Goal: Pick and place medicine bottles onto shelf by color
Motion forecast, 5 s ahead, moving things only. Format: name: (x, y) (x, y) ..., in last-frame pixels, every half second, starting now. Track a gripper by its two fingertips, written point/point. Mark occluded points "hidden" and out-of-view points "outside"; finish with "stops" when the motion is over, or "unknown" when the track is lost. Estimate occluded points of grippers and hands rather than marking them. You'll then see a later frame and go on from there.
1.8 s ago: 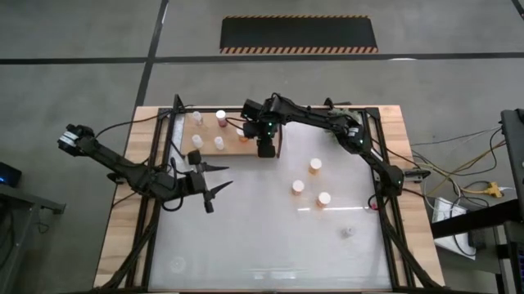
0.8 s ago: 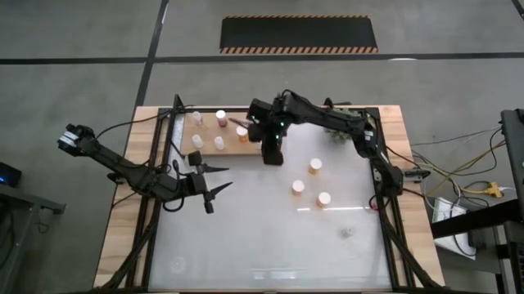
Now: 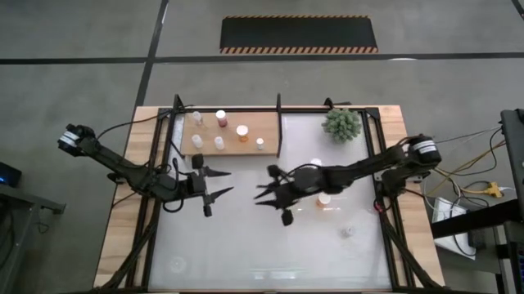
amber pill bottle with white cap: hidden (298, 188) (298, 188) (298, 188) (298, 188) (298, 187) (297, 187) (284, 173) (261, 124) (259, 114) (260, 116)
robot's left gripper: (231, 174)/(233, 186) (251, 186)/(253, 198) (275, 195)/(279, 209) (295, 179)/(301, 197) (297, 179)/(303, 196) (298, 177)/(304, 193) (297, 179)/(301, 190) (285, 175)/(287, 186) (249, 105)/(257, 113) (256, 108)/(263, 115) (258, 109)/(264, 116)
robot's right gripper: (255, 203)/(254, 199) (293, 192)/(293, 188) (320, 186)/(319, 182) (322, 190)/(321, 187) (321, 192)/(321, 189) (321, 192)/(321, 189) (321, 192)/(320, 189) (321, 191)/(320, 188) (318, 191)/(317, 188) (313, 191)/(313, 187) (313, 190)/(313, 187)

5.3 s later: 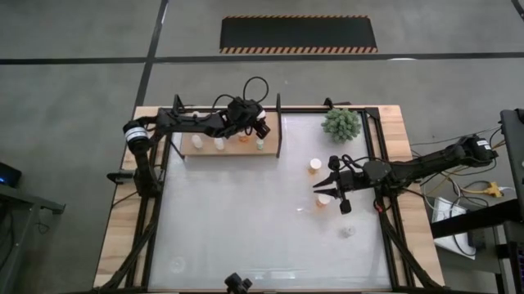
robot's left gripper: (257, 109)/(264, 116) (258, 111)/(264, 118) (257, 111)/(265, 119) (257, 103)/(265, 112) (264, 139)/(269, 154) (263, 188)/(262, 205) (261, 193)/(260, 210) stops
robot's right gripper: (313, 190)/(313, 187) (313, 191)/(313, 187) (313, 191)/(313, 188) (314, 191)/(313, 188) (313, 191)/(313, 188) (312, 199)/(309, 190) (307, 195)/(307, 182) (302, 193)/(302, 180) (302, 187)/(302, 176) (300, 185)/(300, 178) (299, 177)/(300, 172)

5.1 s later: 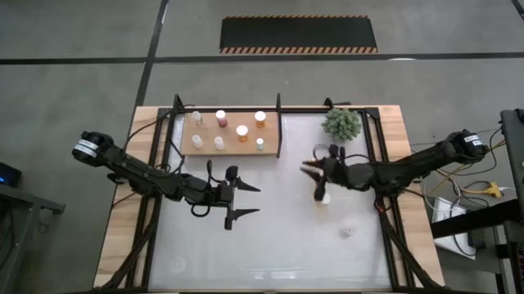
amber pill bottle with white cap: (315, 166) (315, 166) hidden hidden hidden (288, 188) (268, 174) (248, 160) hidden hidden (243, 140)
robot's left gripper: (260, 192)/(260, 209) (260, 188)/(260, 205) (257, 185)/(257, 202) (256, 186)/(257, 203) (254, 182)/(255, 199) (238, 175)/(240, 191) (225, 163)/(227, 180) (213, 157)/(215, 174) stops
robot's right gripper: (300, 168)/(301, 164) (310, 164)/(318, 157) (307, 165)/(319, 157) (307, 165)/(316, 159) (307, 167)/(314, 163) (296, 190)/(299, 182) (262, 179)/(264, 168) (236, 154)/(239, 144) (236, 145)/(240, 137) (238, 137)/(241, 128) (238, 142)/(242, 134)

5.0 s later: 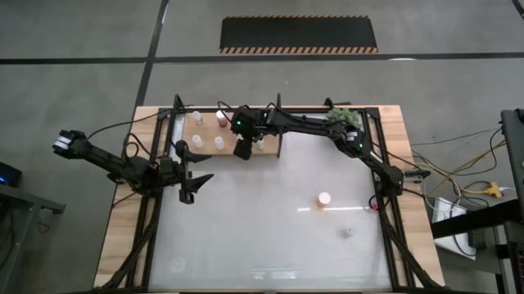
amber pill bottle with white cap: (323, 200) (323, 200) (323, 200) (323, 200) (323, 200) (323, 200) (323, 200) (323, 199) (319, 198) (300, 199) (275, 204)
robot's left gripper: (211, 157)/(213, 173) (211, 156)/(213, 173) (212, 157)/(214, 174) (223, 170)/(222, 188) (252, 185)/(252, 203) (261, 187)/(261, 206) (261, 187)/(261, 205) (261, 186)/(261, 205) (261, 186)/(261, 205) (261, 186)/(261, 204) (256, 183)/(256, 201)
robot's right gripper: (238, 142)/(242, 134) (239, 143)/(243, 134) (244, 142)/(248, 132) (268, 188)/(267, 177) (305, 203)/(305, 193) (325, 208)/(324, 192) (323, 206)/(323, 191) (322, 205)/(323, 193) (322, 202)/(323, 193) (297, 202)/(297, 193) (269, 208)/(268, 199)

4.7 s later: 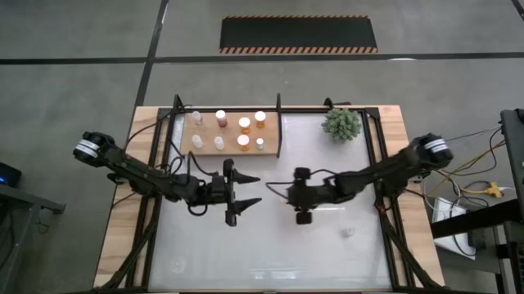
amber pill bottle with white cap: (289, 200) (266, 206) (255, 206) (251, 205) (250, 204) hidden hidden hidden hidden hidden hidden
robot's left gripper: (260, 181)/(262, 198) (252, 186)/(252, 204) (251, 187)/(251, 205) (251, 187)/(251, 205) (251, 188)/(254, 203) (250, 192)/(255, 207) (250, 195)/(254, 209) (249, 194)/(253, 211) (249, 197)/(252, 209) (246, 185)/(248, 196) (223, 130)/(229, 138)
robot's right gripper: (284, 201)/(284, 192) (261, 209)/(260, 200) (247, 208)/(248, 199) (249, 209)/(249, 197) (274, 203)/(274, 188) (289, 196)/(288, 181) stops

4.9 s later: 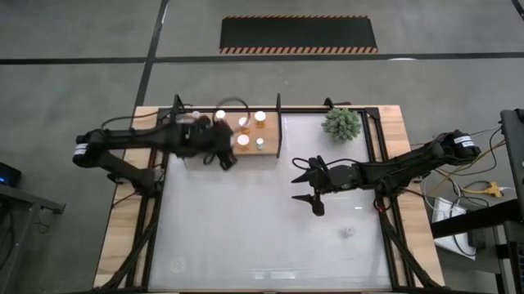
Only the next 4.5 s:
robot's left gripper: (227, 138)/(233, 147) (218, 121)/(225, 128) (222, 122)/(229, 128) (220, 126)/(227, 132) (220, 126)/(229, 133) (220, 127)/(228, 133) (220, 123)/(231, 133) (224, 117)/(232, 127) (230, 126)/(230, 126) (224, 130)/(224, 130)

